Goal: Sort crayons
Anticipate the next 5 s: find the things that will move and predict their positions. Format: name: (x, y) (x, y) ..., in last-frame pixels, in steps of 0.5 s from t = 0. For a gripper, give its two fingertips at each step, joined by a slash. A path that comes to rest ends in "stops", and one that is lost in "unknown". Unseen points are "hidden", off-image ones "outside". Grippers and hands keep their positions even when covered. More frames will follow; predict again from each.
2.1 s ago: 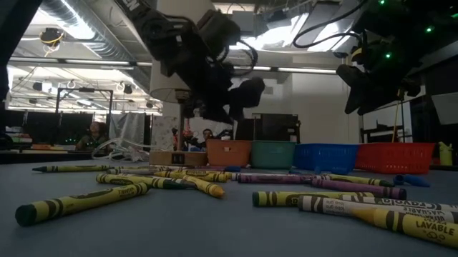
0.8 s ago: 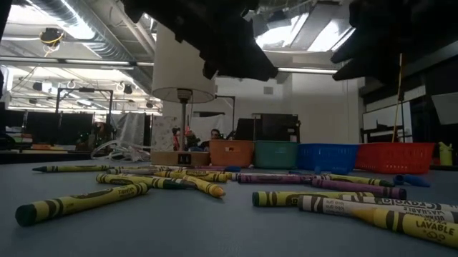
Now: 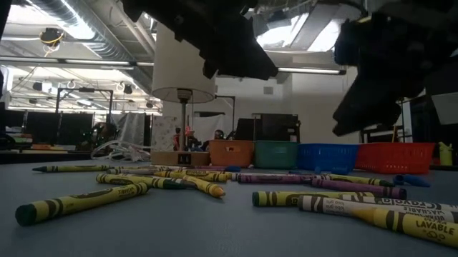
green crayon: (358, 180) (358, 180) (358, 180) (364, 179) (363, 179) (361, 156) (364, 131) (366, 111) hidden hidden hidden
robot's right gripper: (334, 122)/(334, 135) (330, 157)/(331, 161) (335, 163)/(335, 165) (337, 185)/(337, 184) (335, 183)/(335, 183) (333, 154)/(333, 154) (342, 101)/(342, 101) (352, 114)/(353, 114) (357, 125)/(359, 124) (354, 126)/(363, 124) (353, 127)/(363, 125)

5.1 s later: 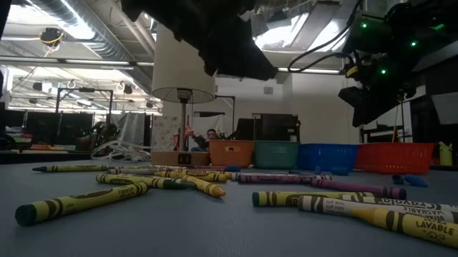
pink crayon: (200, 169) (200, 169) (200, 169) (200, 169) (219, 148) (243, 121) (238, 114) (234, 123) (235, 132) hidden hidden
robot's left gripper: (271, 79)/(275, 75) (216, 145)/(218, 146) (203, 168)/(205, 169) (206, 175)/(209, 176) (215, 171)/(215, 171) (252, 123)/(253, 123) (233, 107)/(233, 107) (232, 122)/(232, 122) (233, 132)/(235, 129) (236, 135)/(242, 129) (252, 134)/(259, 128)
robot's right gripper: (353, 127)/(362, 125) (353, 127)/(362, 125) (352, 128)/(361, 126) (351, 127)/(360, 125) (351, 127)/(360, 125) (350, 126)/(359, 125) (341, 122)/(351, 122) stops

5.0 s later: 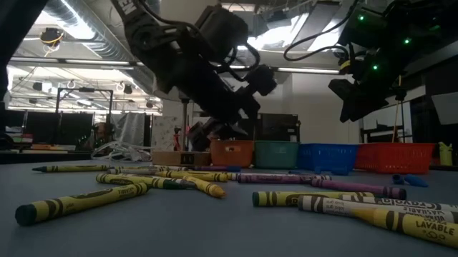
pink crayon: (208, 168) (208, 168) (208, 168) (208, 168) (208, 168) (208, 168) (209, 169) (222, 155) (249, 125) (280, 89) (293, 64)
robot's left gripper: (252, 134)/(259, 128) (276, 145)/(285, 141) (245, 152)/(250, 151) (202, 164)/(206, 166) (205, 164)/(208, 166) (204, 175)/(208, 176) (205, 176)/(205, 177) (215, 163)/(215, 163) (259, 125)/(260, 125) (290, 82)/(291, 82) (293, 74)/(293, 73)
robot's right gripper: (341, 122)/(350, 122) (341, 122)/(350, 122) (341, 122)/(350, 122) (341, 122)/(350, 122) (341, 122)/(350, 122) (341, 122)/(350, 122) (334, 122)/(343, 122) (293, 77)/(293, 84) (302, 63)/(295, 69) (300, 45)/(291, 52) (293, 40)/(288, 49)

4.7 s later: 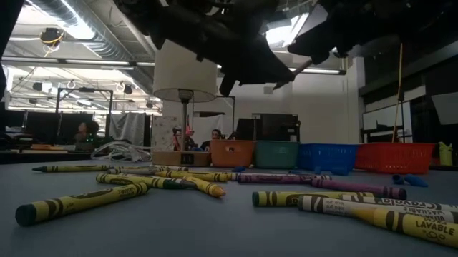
pink crayon: (293, 74) (294, 57) (295, 40) (294, 34) (292, 40) (281, 62) (258, 103) (239, 120) (235, 124) stops
robot's left gripper: (292, 79)/(292, 78) (292, 70)/(293, 69) (297, 40)/(297, 39) (297, 34)/(297, 33) (295, 39)/(299, 35) (255, 99)/(263, 91) (230, 118)/(236, 112) (217, 127)/(222, 123) (191, 140)/(193, 141) (191, 143)/(188, 145) (188, 153)/(182, 154)
robot's right gripper: (297, 42)/(290, 50) (291, 38)/(288, 48) (296, 24)/(293, 37) (292, 28)/(290, 34) (288, 30)/(287, 33) (277, 61)/(277, 63) (255, 103)/(256, 104) (233, 116)/(234, 117) (233, 116)/(234, 117) (231, 114)/(237, 119) (233, 118)/(239, 123)

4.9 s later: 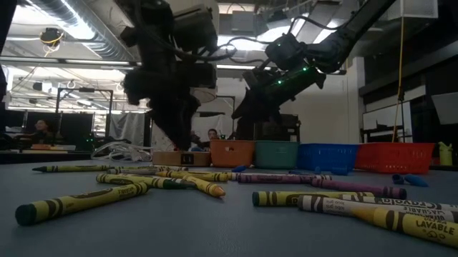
white-wrapped crayon: (162, 168) (162, 168) (162, 168) (162, 168) (219, 125) (252, 98) (274, 99) (286, 112) (283, 116) hidden hidden
robot's left gripper: (190, 149)/(185, 150) (185, 162)/(178, 164) (183, 170)/(179, 172) (184, 171)/(184, 171) (237, 131)/(237, 131) (257, 75)/(257, 74) (273, 87)/(274, 87) (284, 102)/(284, 102) (280, 103)/(282, 102) (303, 101)/(310, 96) (352, 102)/(359, 97)
robot's right gripper: (232, 116)/(238, 122) (233, 118)/(239, 124) (231, 104)/(235, 111) (253, 64)/(255, 72) (288, 59)/(290, 62) (291, 60)/(293, 61) (291, 60)/(293, 61) (291, 60)/(293, 61) (293, 63)/(295, 65) (298, 64)/(297, 67) (301, 64)/(300, 69)

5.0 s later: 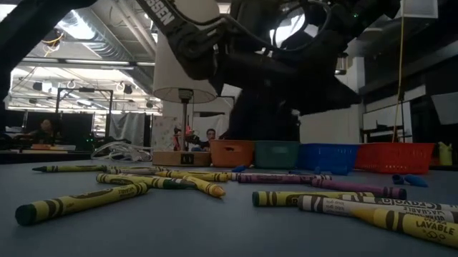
white-wrapped crayon: (133, 172) (133, 172) (133, 172) (133, 172) (133, 172) (136, 171) (221, 137) (261, 106) (265, 108) (270, 125) hidden
robot's left gripper: (352, 102)/(359, 97) (282, 130)/(287, 127) (173, 142)/(177, 141) (113, 174)/(116, 177) (110, 186)/(112, 188) (118, 183)/(119, 183) (201, 149)/(202, 149) (257, 94)/(258, 93) (267, 117)/(268, 116) (272, 127)/(273, 127) (269, 129)/(276, 125)
robot's right gripper: (301, 64)/(300, 69) (301, 65)/(300, 70) (307, 91)/(305, 95) (303, 94)/(301, 99) stops

